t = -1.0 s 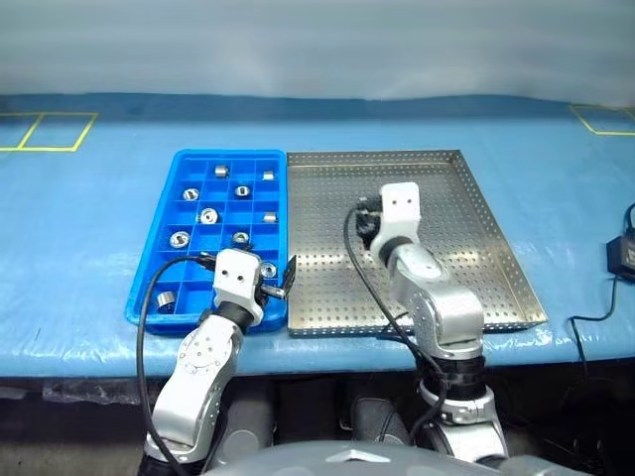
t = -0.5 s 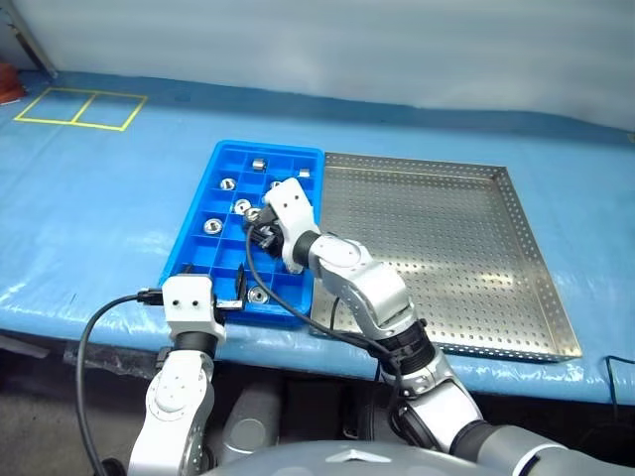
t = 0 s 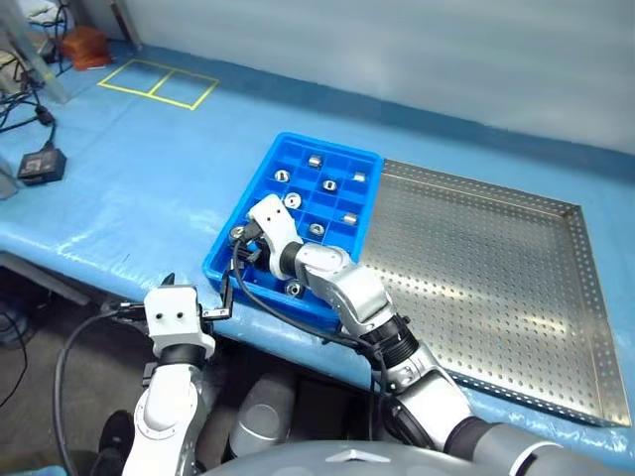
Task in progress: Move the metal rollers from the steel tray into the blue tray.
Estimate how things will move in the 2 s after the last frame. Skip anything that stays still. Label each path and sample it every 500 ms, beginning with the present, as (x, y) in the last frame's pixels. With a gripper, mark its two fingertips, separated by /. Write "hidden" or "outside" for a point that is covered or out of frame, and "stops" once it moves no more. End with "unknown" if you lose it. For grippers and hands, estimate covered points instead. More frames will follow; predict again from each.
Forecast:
metal roller: hidden hidden hidden (264, 252) (196, 276)
left gripper: (174, 273)/(227, 270) (186, 262)/(239, 264) (195, 255)/(247, 258) (220, 230)/(270, 239) (268, 217)/(309, 241)
right gripper: (236, 249)/(248, 241) (258, 233)/(271, 225) (276, 246)/(289, 238) (285, 216)/(326, 190) (345, 238)/(388, 220)

